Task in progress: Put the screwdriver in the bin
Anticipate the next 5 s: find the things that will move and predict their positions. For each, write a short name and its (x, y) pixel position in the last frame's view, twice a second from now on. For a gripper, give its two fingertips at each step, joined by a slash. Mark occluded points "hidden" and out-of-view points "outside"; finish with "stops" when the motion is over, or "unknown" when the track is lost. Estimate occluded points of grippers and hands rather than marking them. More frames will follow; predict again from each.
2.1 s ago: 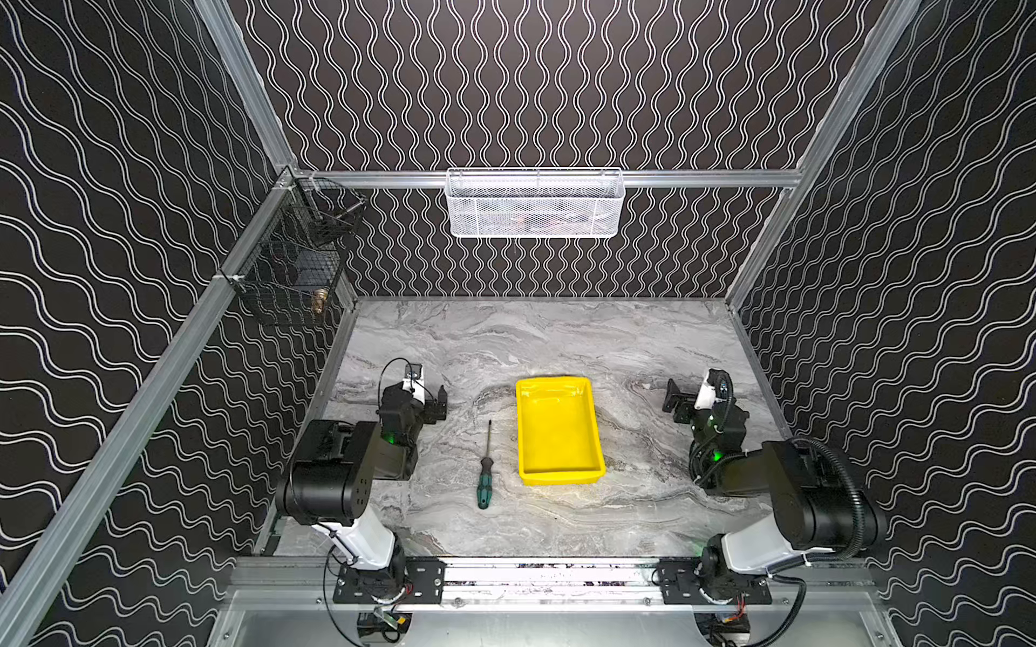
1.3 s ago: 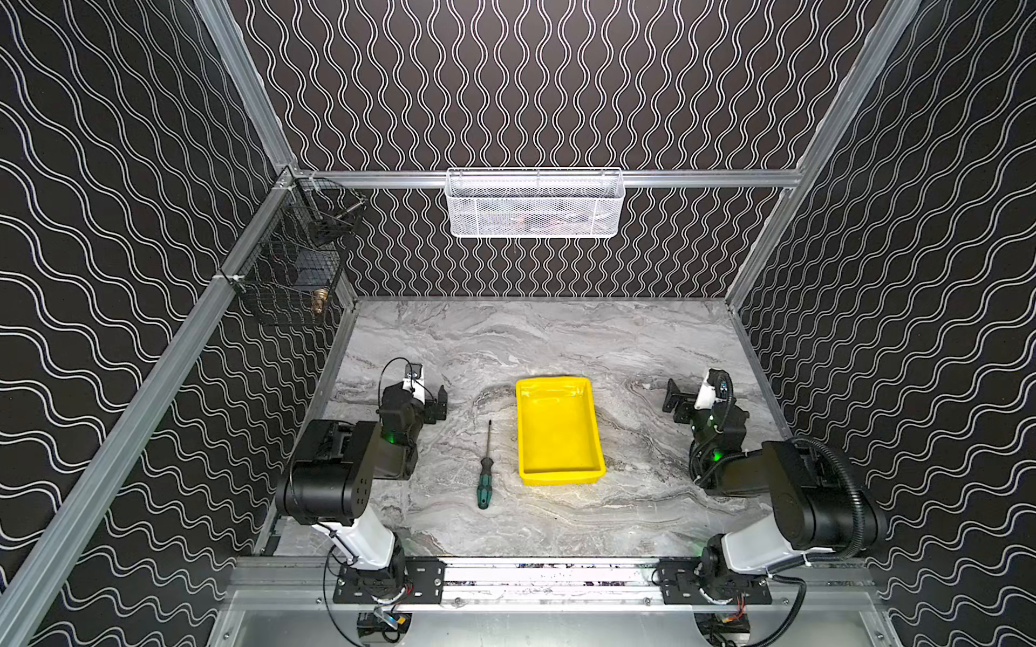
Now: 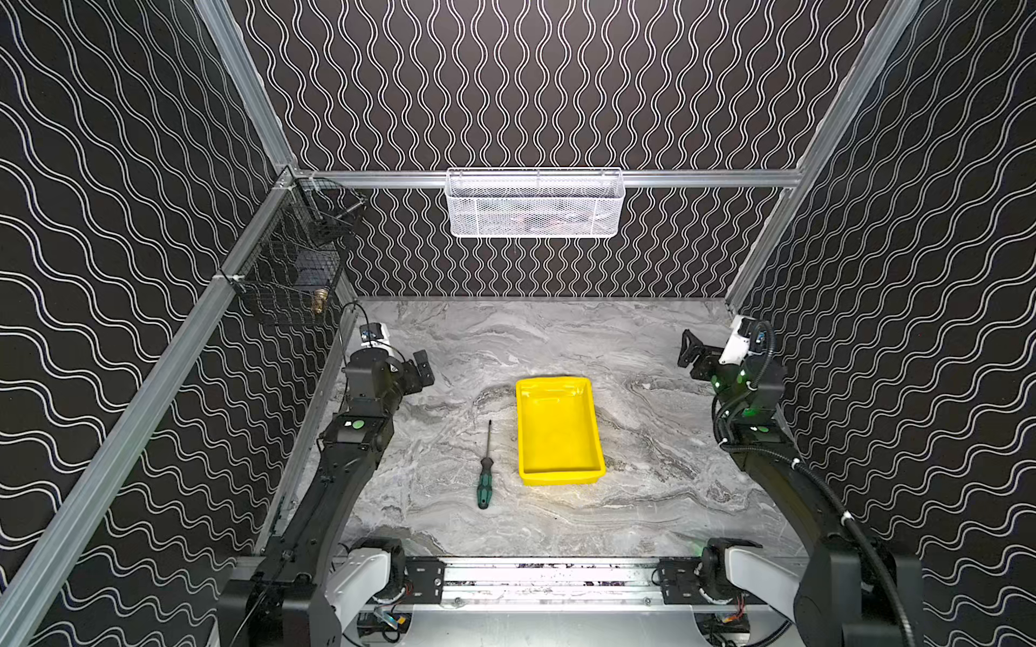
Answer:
green-handled screwdriver: (486, 467) (486, 467) (486, 467) (486, 467) (486, 467) (485, 466) (483, 461) (484, 451) (519, 417) (559, 427) (555, 438)
left gripper: (431, 370)/(422, 351) (466, 433)/(460, 406) (489, 477)/(487, 456) (494, 482)/(474, 480) (494, 482)/(475, 480) (493, 479)/(477, 479) (488, 473)/(475, 473) (488, 464)/(475, 463) (522, 428)/(508, 426) (561, 437)/(548, 432) (555, 448)/(544, 443)
right gripper: (678, 362)/(685, 332) (673, 357)/(669, 327) (660, 385)/(651, 359) stops

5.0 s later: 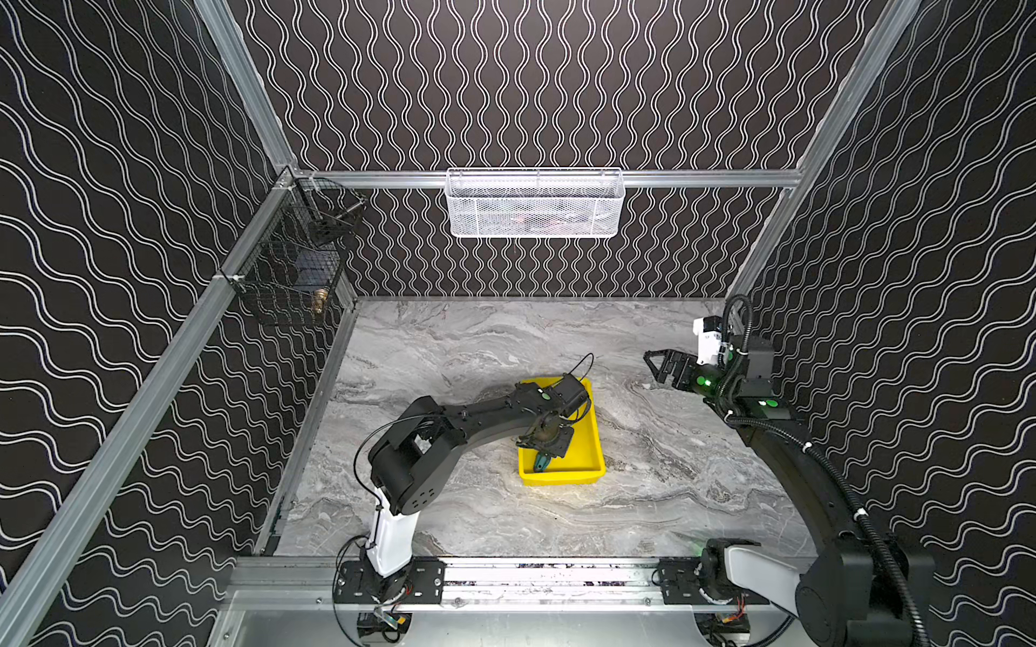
left gripper: (555, 448)/(544, 443) (562, 446)/(546, 442) (569, 429)/(555, 420) (540, 383)/(544, 358) (502, 367)/(502, 343) (461, 379)/(458, 359) (424, 385)/(419, 367) (425, 396)/(421, 380) (427, 403)/(426, 387) (430, 401)/(430, 385) (448, 404)/(448, 388)
right gripper: (657, 382)/(644, 354) (659, 382)/(646, 353) (661, 381)/(649, 351) (670, 373)/(661, 341) (693, 353)/(688, 317) (699, 367)/(703, 332) (688, 385)/(693, 351) (681, 397)/(686, 364) (673, 408)/(678, 375) (667, 419)/(672, 388) (667, 408)/(672, 377)

